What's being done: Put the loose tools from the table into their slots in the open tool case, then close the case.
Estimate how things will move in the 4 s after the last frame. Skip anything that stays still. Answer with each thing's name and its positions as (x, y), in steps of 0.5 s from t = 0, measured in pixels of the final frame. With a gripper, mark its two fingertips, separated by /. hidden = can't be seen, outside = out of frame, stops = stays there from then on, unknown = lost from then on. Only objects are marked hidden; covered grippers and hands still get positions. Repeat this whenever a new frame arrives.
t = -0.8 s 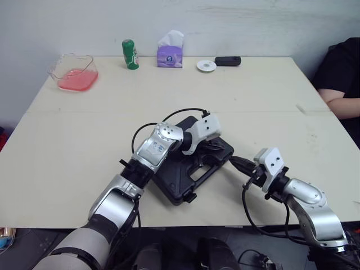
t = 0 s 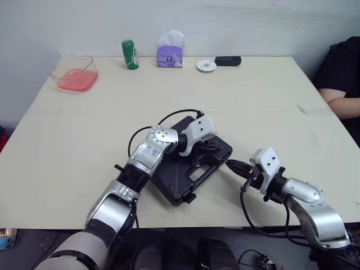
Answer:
left gripper: (220, 148)/(220, 146) (208, 160)/(207, 158) (195, 171)/(195, 169) (183, 183)/(182, 180) (182, 182)/(182, 180) (182, 182)/(181, 179) (181, 182)/(181, 179) (172, 179)/(170, 171) (158, 173)/(153, 157)
right gripper: (226, 163)/(227, 161) (216, 179)/(217, 176) (206, 194)/(207, 191) (196, 210)/(197, 206) (190, 206)/(191, 203) (184, 202)/(185, 199) (181, 195)/(183, 192) (203, 184)/(205, 175) (233, 179)/(236, 161)

